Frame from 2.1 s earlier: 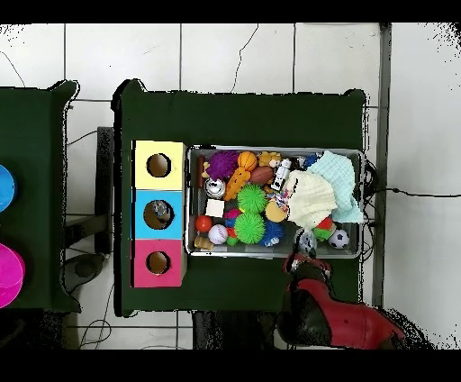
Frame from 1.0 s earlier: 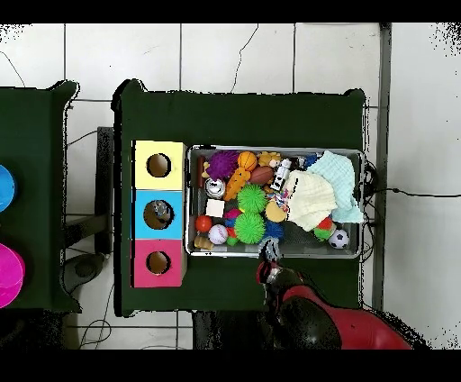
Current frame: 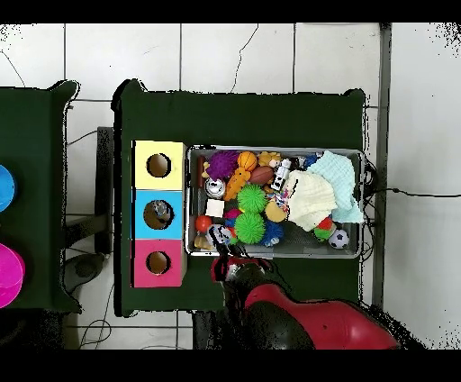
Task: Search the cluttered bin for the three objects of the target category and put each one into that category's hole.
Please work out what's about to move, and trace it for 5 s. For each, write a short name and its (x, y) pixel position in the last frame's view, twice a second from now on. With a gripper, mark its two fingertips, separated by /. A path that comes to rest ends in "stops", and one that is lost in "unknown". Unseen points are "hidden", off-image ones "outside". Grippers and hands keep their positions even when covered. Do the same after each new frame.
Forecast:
crumpled clear and blue plastic wrapper: (220, 235) (199, 228) (195, 226) stops
gripper: (228, 243)/(235, 244) (200, 243)/(200, 243) (186, 247)/(186, 247) (208, 242)/(213, 243) (220, 233)/(235, 235) (223, 216)/(238, 218) (218, 217)/(232, 219) (220, 221)/(233, 223) (214, 221)/(227, 223) (205, 219)/(218, 220) (198, 223)/(211, 224)

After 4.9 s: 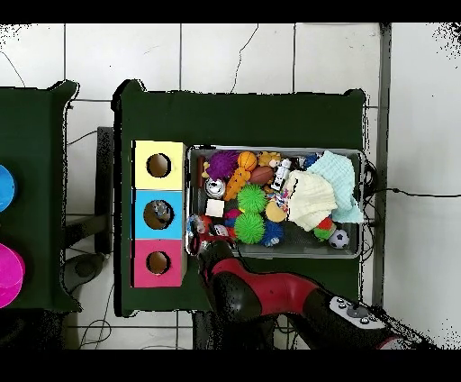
crumpled clear and blue plastic wrapper: (195, 226) (194, 226) (197, 221) (198, 220) (198, 220) (199, 219) stops
gripper: (199, 222)/(212, 223) (191, 231)/(203, 232) (191, 230)/(203, 231) (191, 230)/(203, 230) (191, 230)/(204, 231) (194, 236)/(207, 236) (203, 231)/(216, 232) (211, 222)/(224, 223) (204, 215)/(217, 216) (202, 212)/(215, 212) (198, 207)/(212, 208)

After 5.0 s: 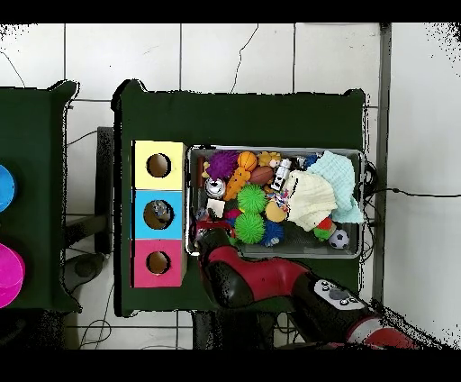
crumpled clear and blue plastic wrapper: (202, 218) (202, 218) (202, 219) (203, 220) (204, 223) (205, 225) (205, 226) (205, 229) (207, 232) (213, 228) (223, 212)
gripper: (198, 207)/(212, 208) (201, 206)/(214, 206) (202, 205)/(215, 206) (202, 206)/(214, 207) (201, 208)/(214, 209) (199, 211)/(212, 212) (204, 212)/(206, 212) (205, 213)/(207, 213) (206, 224)/(208, 224) (217, 219)/(219, 219) (229, 201)/(232, 201)

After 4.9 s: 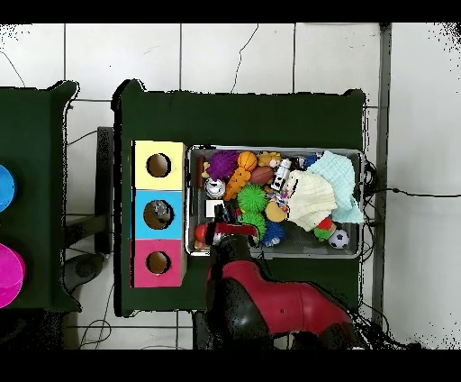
crumpled clear and blue plastic wrapper: (224, 215) (212, 193) (179, 192) (148, 196) (160, 194) (169, 194) (168, 199) (167, 202) (164, 209) (162, 213) (161, 213)
gripper: (229, 204)/(231, 204) (217, 185)/(219, 185) (181, 179)/(183, 179) (148, 184)/(151, 184) (163, 182)/(165, 182) (172, 182)/(175, 183) (171, 188)/(173, 188) (169, 192)/(171, 192) (165, 194)/(174, 195) (162, 194)/(177, 195) (163, 193)/(178, 195)

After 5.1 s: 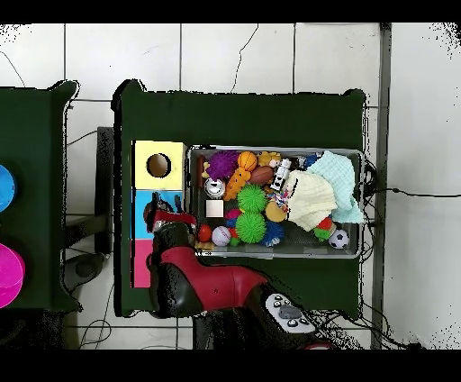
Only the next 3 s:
gripper: (164, 193)/(179, 195) (186, 192)/(201, 195) (214, 209)/(228, 214) (230, 219)/(244, 225) (237, 225)/(251, 231) stops

